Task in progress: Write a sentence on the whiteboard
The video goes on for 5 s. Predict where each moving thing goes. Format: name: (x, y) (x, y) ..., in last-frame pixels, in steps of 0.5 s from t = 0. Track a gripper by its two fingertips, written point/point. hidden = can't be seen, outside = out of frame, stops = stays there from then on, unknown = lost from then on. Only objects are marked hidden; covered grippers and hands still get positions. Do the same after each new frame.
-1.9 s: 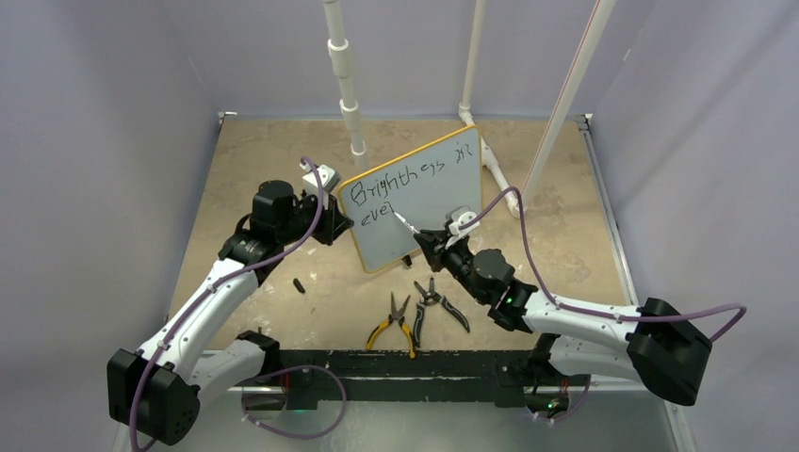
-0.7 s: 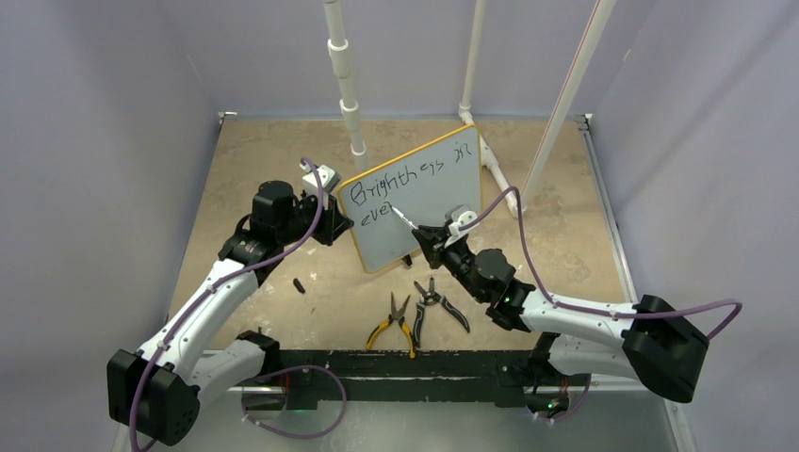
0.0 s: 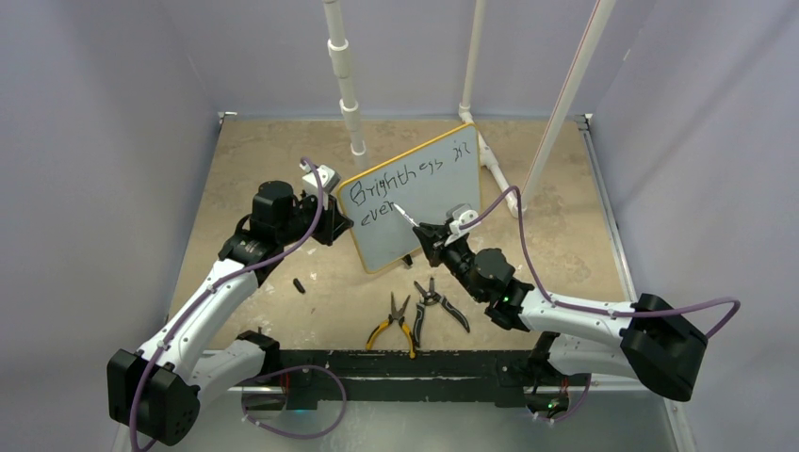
robot's right gripper: (416, 224)/(418, 223) (419, 221)/(422, 219) (418, 222)/(420, 221) (419, 223)/(421, 222) (423, 226)/(426, 225) (425, 225)/(427, 224) (423, 219)/(425, 218) (424, 220)/(426, 219) (424, 229)/(427, 228) (420, 238)/(422, 237) (429, 235)/(431, 234)

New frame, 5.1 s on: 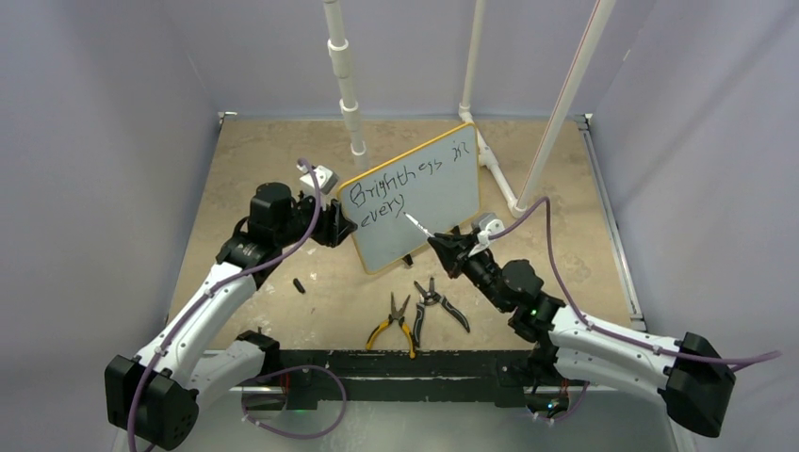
white marker: (424, 231) (455, 206) (450, 206) (443, 206) (442, 204) (440, 206) (440, 210) (445, 211) stops
robot's left gripper: (343, 216)/(356, 224) (337, 187)/(361, 203) (356, 167)/(376, 182) (370, 176)/(374, 180) stops
robot's right gripper: (431, 235)/(433, 234) (459, 210)/(461, 209) (448, 210)/(450, 209) (446, 209)/(448, 208) (445, 207)/(447, 206) (442, 209)/(444, 208) (441, 213)/(443, 212) (448, 211)/(450, 210) stops

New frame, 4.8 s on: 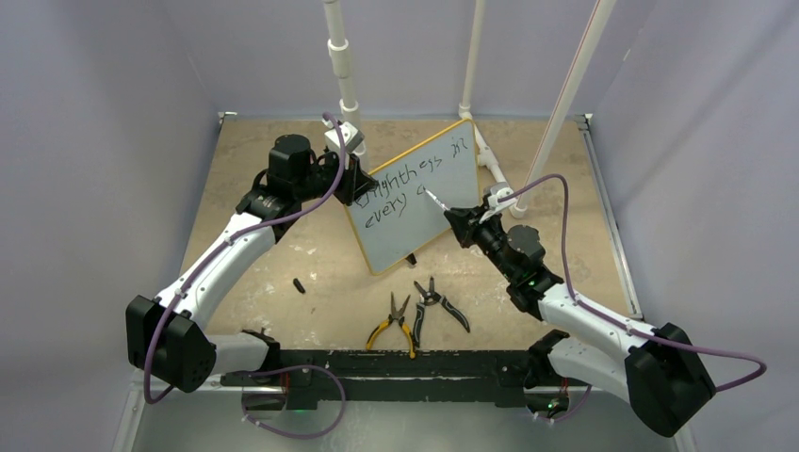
robot's left gripper: (374, 178)/(376, 181) (373, 178)/(376, 181) (373, 178)/(376, 180) (373, 178)/(376, 180) (373, 178)/(376, 180) (361, 168)/(377, 181) (380, 135)/(402, 155) (395, 146)/(412, 161) (405, 154)/(408, 157) stops
robot's right gripper: (447, 210)/(449, 209) (451, 209)/(453, 208) (450, 204)/(452, 203) (446, 206)/(449, 205) (444, 208)/(447, 207) (445, 207)/(448, 206) (463, 204)/(465, 203) (461, 203)/(463, 202) (458, 203)/(460, 202) (455, 199)/(457, 198) (454, 198)/(456, 197)

